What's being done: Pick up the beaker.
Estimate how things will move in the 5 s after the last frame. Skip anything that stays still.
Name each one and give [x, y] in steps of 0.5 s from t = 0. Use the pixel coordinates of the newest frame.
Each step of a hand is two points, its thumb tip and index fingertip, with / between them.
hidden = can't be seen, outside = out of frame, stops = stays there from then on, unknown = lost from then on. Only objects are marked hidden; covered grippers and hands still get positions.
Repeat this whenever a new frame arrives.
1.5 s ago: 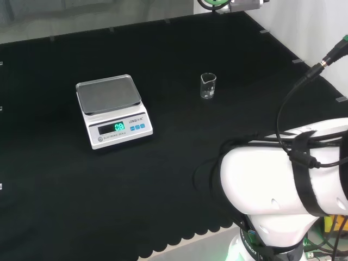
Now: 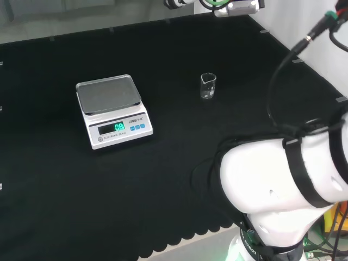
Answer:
white robot hand: [167, 7]/[219, 11] [166, 16]/[217, 17] [172, 24]/[220, 24] [178, 32]/[223, 33] [184, 40]/[226, 42] [188, 50]/[227, 53] [186, 62]/[227, 66] [184, 72]/[225, 77] [185, 82]/[223, 84] [189, 87]/[221, 88] [194, 90]/[218, 90]

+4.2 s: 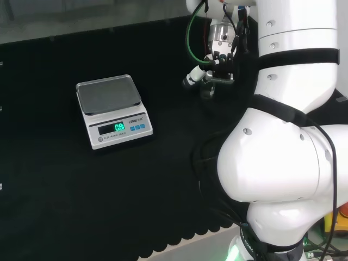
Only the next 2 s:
small clear glass beaker: [208, 86] [207, 88] [206, 90] [207, 87] [205, 74]
white robot hand: [185, 85]/[222, 87] [191, 88]/[219, 89] [196, 91]/[216, 90] [195, 88]/[215, 87] [193, 75]/[213, 73]

